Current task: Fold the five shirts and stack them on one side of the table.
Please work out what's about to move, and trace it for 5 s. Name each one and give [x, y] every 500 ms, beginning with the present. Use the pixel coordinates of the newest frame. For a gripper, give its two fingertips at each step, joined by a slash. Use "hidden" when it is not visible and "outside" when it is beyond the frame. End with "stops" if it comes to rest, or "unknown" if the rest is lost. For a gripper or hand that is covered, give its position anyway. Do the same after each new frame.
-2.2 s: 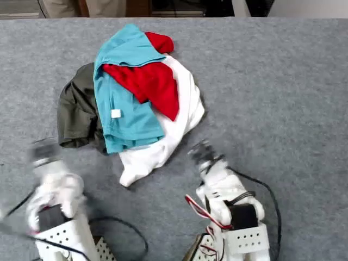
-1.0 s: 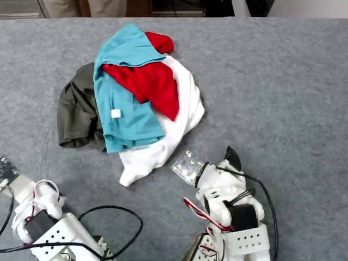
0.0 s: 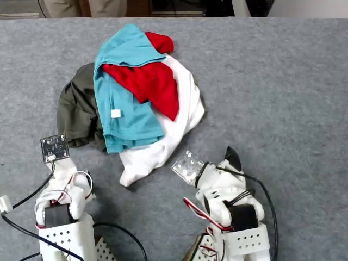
left gripper: [83, 182]/[76, 181] [83, 182]/[76, 181] [83, 182]/[76, 181] [83, 182]/[76, 181] [83, 182]/[76, 181] [83, 181]/[75, 181] [83, 175]/[72, 181] stops
right gripper: [229, 146]/[226, 151] [229, 146]/[226, 151] [229, 146]/[226, 151] [229, 146]/[226, 151] [229, 146]/[226, 151] [229, 146]/[226, 151] [225, 145]/[222, 152] [223, 131]/[218, 146] [221, 115]/[214, 138] [202, 92]/[188, 116] [157, 81]/[142, 95]

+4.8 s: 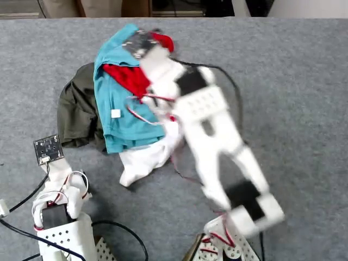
teal shirt: [128, 94] [127, 91] [145, 90] [164, 89] [175, 89] [175, 89] [176, 87] [219, 82] [273, 76] [289, 78] [280, 86]
red shirt: [148, 74] [150, 71] [164, 70] [179, 70] [188, 70] stops
left gripper: [84, 173]/[72, 181] [84, 173]/[72, 181] [82, 172]/[71, 181] [80, 171]/[69, 181] [78, 170]/[69, 181] [78, 170]/[69, 181] [78, 170]/[69, 181] [83, 167]/[69, 180] [88, 164]/[69, 179] [105, 144]/[82, 156] [129, 113]/[104, 119]
right gripper: [173, 71]/[152, 90] [134, 97]/[127, 102] [191, 68]/[177, 75] [248, 39]/[226, 49] [289, 30]/[260, 40] [226, 68]/[202, 77] [203, 80]/[193, 84] [252, 67]/[245, 68] [316, 48]/[309, 49] [327, 50]/[320, 50] [302, 65]/[296, 65]

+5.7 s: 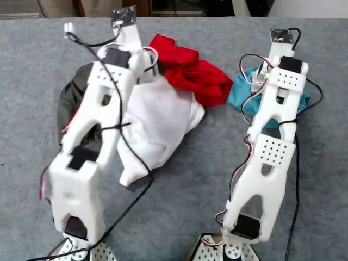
red shirt: [189, 70] [188, 72] [169, 76] [147, 80] [137, 80] [135, 78] [117, 76] [32, 75] [4, 77] [26, 76] [48, 75]
white shirt: [153, 118] [153, 118] [154, 117] [154, 116] [153, 115] [151, 114] [136, 112] [71, 105] [45, 107] stops
dark olive shirt: [89, 108] [89, 108] [88, 108] [88, 109] [86, 110] [83, 111] [81, 111] hidden hidden hidden [14, 117]
left gripper: [162, 70]/[136, 68] [173, 86]/[158, 83] [149, 87]/[138, 84] [116, 83]/[109, 81] [107, 85]/[99, 84] [112, 92]/[103, 91] [98, 97]/[89, 96] [4, 98]/[0, 99] outside outside [34, 94]/[23, 101]

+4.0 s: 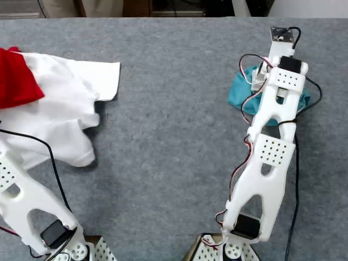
teal shirt: [268, 95] [268, 95] [268, 95] [268, 95] [268, 95] [268, 95] [268, 95] [260, 91] [209, 75] [144, 83] [159, 105]
red shirt: [4, 77] [26, 76] [48, 75] [50, 75] [50, 75] [22, 86] [7, 84] stops
white shirt: [45, 107] [46, 107] [46, 108] [43, 108] [44, 108] [32, 111] [26, 111] stops
left gripper: outside outside [34, 94]/[23, 101] [26, 92]/[15, 103] [27, 98]/[20, 102] outside outside outside outside [41, 80]/[11, 90] [68, 99]/[35, 103]
right gripper: [268, 86]/[261, 86] [268, 86]/[261, 86] [268, 86]/[261, 86] [268, 86]/[261, 86] [268, 86]/[261, 86] [268, 86]/[261, 86] [267, 85]/[260, 85] [248, 76]/[241, 76] [202, 47]/[196, 50] [161, 38]/[156, 42] [186, 77]/[180, 81]

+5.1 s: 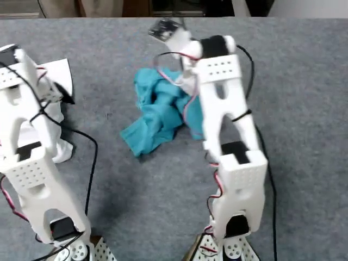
teal shirt: [166, 109] [171, 107] [176, 106] [176, 103] [155, 95] [124, 96] [75, 129] [120, 137] [156, 151] [152, 151] [152, 151]
left gripper: [75, 103]/[41, 106] [96, 111]/[72, 112] [117, 118]/[103, 118] [126, 114]/[119, 113] [84, 63]/[79, 64] [45, 20]/[40, 22] [53, 32]/[47, 33] [200, 112]/[195, 109] [251, 138]/[247, 135] [229, 124]/[225, 121] [221, 118]/[217, 114]
right gripper: [194, 87]/[187, 90] [216, 88]/[206, 91] [239, 89]/[225, 93] [258, 88]/[241, 93] [264, 80]/[245, 91] [268, 75]/[247, 91] [270, 84]/[250, 99] [300, 94]/[281, 105] [313, 97]/[295, 111] [299, 94]/[281, 109] [288, 95]/[269, 110]

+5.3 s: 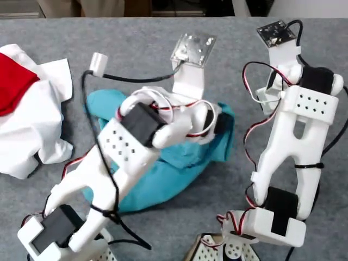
teal shirt: [155, 151] [151, 157] [152, 158] [152, 158] [153, 159] [153, 159] [154, 159] [154, 158] [157, 152] [169, 153] [175, 154]
left gripper: [228, 122]/[224, 117] [222, 158]/[212, 159] [166, 142]/[148, 143] [93, 93]/[70, 100] [51, 79]/[24, 88] [54, 117]/[28, 123] [58, 155]/[32, 159] [61, 160]/[35, 161] [68, 159]/[42, 162] [97, 145]/[66, 154] [118, 156]/[89, 164]
right gripper: [283, 98]/[264, 113] [282, 99]/[263, 115] [257, 102]/[238, 118] [221, 103]/[202, 117] [187, 105]/[169, 117] [158, 109]/[145, 118] [129, 113]/[120, 120] [141, 122]/[135, 126] [179, 118]/[173, 120] [223, 126]/[218, 126] [243, 141]/[238, 140]

